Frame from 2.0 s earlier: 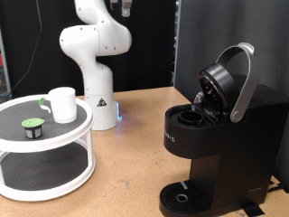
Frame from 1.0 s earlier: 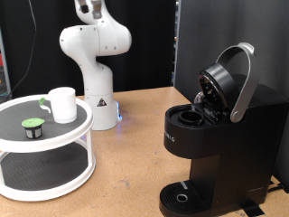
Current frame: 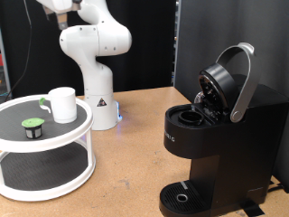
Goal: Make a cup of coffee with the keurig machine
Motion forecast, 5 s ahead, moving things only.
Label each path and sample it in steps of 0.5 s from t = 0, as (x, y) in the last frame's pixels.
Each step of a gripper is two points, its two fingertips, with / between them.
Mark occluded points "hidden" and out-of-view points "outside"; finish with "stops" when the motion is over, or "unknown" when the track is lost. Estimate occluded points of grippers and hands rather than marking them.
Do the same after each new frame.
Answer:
gripper: (73, 26)/(65, 20) (54, 27)/(45, 20) (46, 29)/(34, 21) (35, 36)/(28, 28) (32, 42)/(27, 33) (34, 48)/(28, 38) (35, 55)/(26, 46) (38, 78)/(29, 69) (37, 92)/(29, 81) (33, 105)/(26, 93) (34, 119)/(27, 106)

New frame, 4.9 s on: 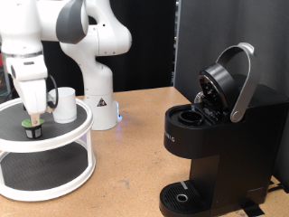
coffee pod with green top: (33, 128) (33, 128) (33, 128) (32, 128) (33, 116) (34, 102) (60, 96) (85, 92) (108, 85) (129, 78) (144, 78)
gripper: (34, 117)/(27, 104) (35, 125)/(28, 112) (36, 130)/(29, 117) (36, 130)/(30, 118) (34, 127)/(30, 119) (29, 105)/(25, 98) (36, 98)/(33, 92) (65, 93)/(64, 88) (92, 88)/(89, 84) (113, 81)/(108, 77) (137, 74)/(128, 71)

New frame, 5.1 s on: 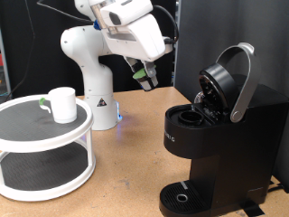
coffee pod with green top: (146, 79) (152, 73) (158, 77) (164, 83) (170, 87) (178, 93) (183, 97) (188, 101) (189, 105) (188, 109) (189, 113)
gripper: (143, 73)/(134, 71) (151, 75)/(140, 72) (159, 69)/(147, 65) (165, 78)/(153, 72) (171, 81)/(159, 76) (176, 88)/(163, 83) (189, 91)/(176, 86) (198, 100)/(184, 94) (197, 102)/(184, 96) (194, 104)/(181, 98) (192, 110)/(179, 103)

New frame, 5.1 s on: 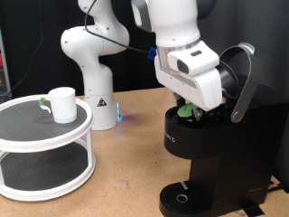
gripper: (192, 111)/(180, 104) (196, 115)/(183, 107) (197, 117)/(184, 108) (203, 121)/(182, 108) (203, 114)/(181, 102) (198, 100)/(176, 89) (192, 102)/(170, 90) (190, 109)/(169, 97) (193, 110)/(172, 99) (194, 112)/(173, 102) (195, 115)/(173, 104)

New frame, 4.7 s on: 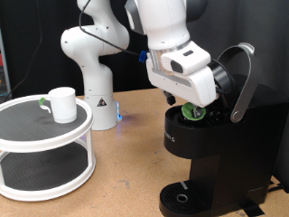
gripper: (194, 115)/(173, 104) (195, 115)/(174, 104) (193, 105)/(171, 96) (186, 100)/(165, 91) (185, 98)/(164, 90) (179, 94)/(162, 85) (171, 84)/(155, 76) (164, 65)/(153, 61) (157, 58)/(146, 53) (183, 50)/(170, 46) (222, 44)/(204, 40)

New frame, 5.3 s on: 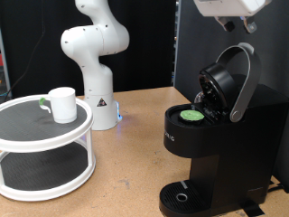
black Keurig lid with silver handle: (228, 83) (228, 83) (228, 83) (228, 83) (228, 83) (228, 83) (228, 83) (226, 83) (223, 83) (218, 86) (210, 91)
gripper: (238, 38)/(218, 36) (252, 31)/(235, 29) (252, 42)/(251, 41) (254, 49)/(254, 49) (251, 39)/(251, 39) (251, 33)/(251, 33) (255, 46)/(255, 46) (259, 45)/(259, 45) (259, 48)/(259, 48) (245, 51)/(245, 51) (220, 51)/(220, 51)

